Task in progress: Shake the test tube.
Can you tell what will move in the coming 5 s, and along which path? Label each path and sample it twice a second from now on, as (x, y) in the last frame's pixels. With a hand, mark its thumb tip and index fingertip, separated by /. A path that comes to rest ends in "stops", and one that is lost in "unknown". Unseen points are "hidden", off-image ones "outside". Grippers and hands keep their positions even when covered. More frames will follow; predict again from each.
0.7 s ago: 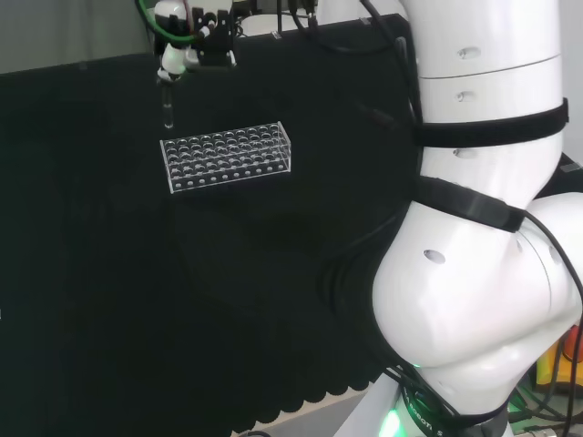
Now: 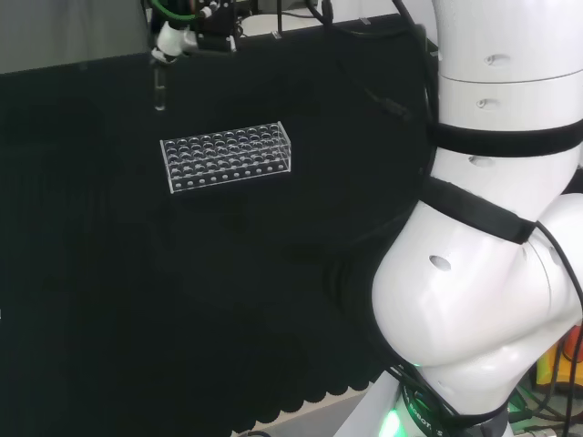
clear test tube: (159, 85) (198, 79) (238, 74) (281, 67) (304, 62) (240, 71) (207, 77) (219, 81) (285, 78) (295, 78) (240, 85)
robot hand: (159, 60)/(161, 54) (196, 56)/(200, 49) (234, 52)/(238, 45) (277, 45)/(281, 38) (298, 40)/(304, 34) (236, 48)/(240, 42) (203, 53)/(207, 46) (215, 57)/(219, 50) (280, 55)/(285, 48) (289, 54)/(294, 47) (235, 61)/(239, 54)

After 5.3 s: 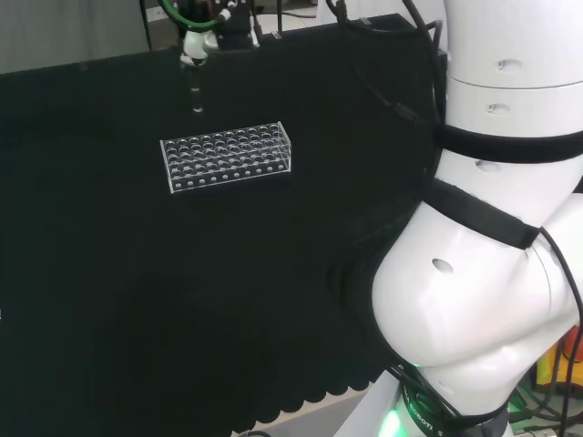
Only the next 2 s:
clear test tube: (195, 86) (169, 86) (208, 82) (247, 77) (278, 74)
robot hand: (190, 63)/(194, 56) (167, 62)/(170, 55) (204, 58)/(208, 50) (242, 53)/(246, 46) (272, 50)/(277, 43)

